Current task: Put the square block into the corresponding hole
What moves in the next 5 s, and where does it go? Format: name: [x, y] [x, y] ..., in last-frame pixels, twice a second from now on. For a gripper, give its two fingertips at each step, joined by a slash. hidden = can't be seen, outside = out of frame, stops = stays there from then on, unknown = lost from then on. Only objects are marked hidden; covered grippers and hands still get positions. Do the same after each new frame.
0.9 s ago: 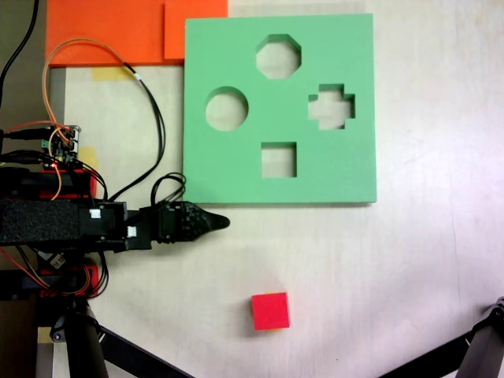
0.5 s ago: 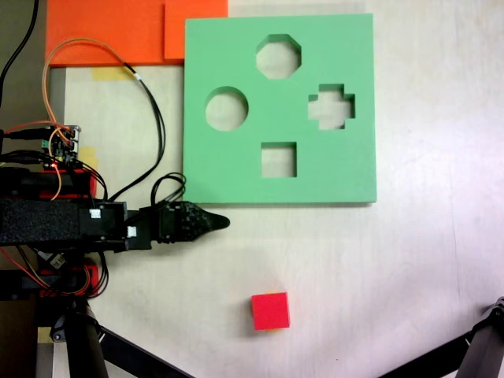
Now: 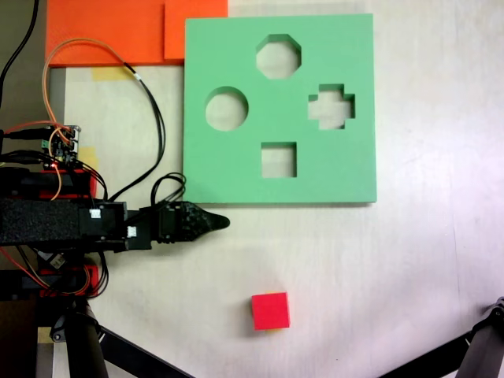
red square block: [271, 311] [271, 311] [271, 311] [271, 311] [271, 311] hidden [268, 292] [268, 249] [284, 174] [279, 164] [276, 156]
black robot gripper: [228, 222]/[226, 222] [232, 276]/[220, 247] [243, 305]/[236, 261] [255, 334]/[252, 275] [266, 364]/[269, 288] [272, 344]/[272, 289] [267, 307]/[269, 273] [267, 261]/[269, 227] [285, 184]/[281, 150] [280, 174]/[276, 140] [277, 166]/[274, 132]

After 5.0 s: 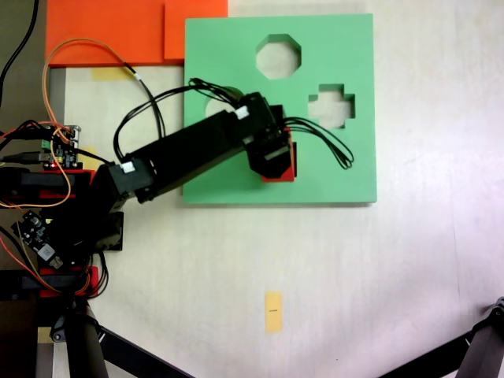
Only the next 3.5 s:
black robot gripper: [277, 166]/[274, 132] [275, 173]/[276, 136] [274, 194]/[276, 137] [275, 206]/[265, 147] [278, 242]/[259, 197] [259, 242]/[241, 223] [229, 228]/[226, 228] [229, 228]/[226, 228]

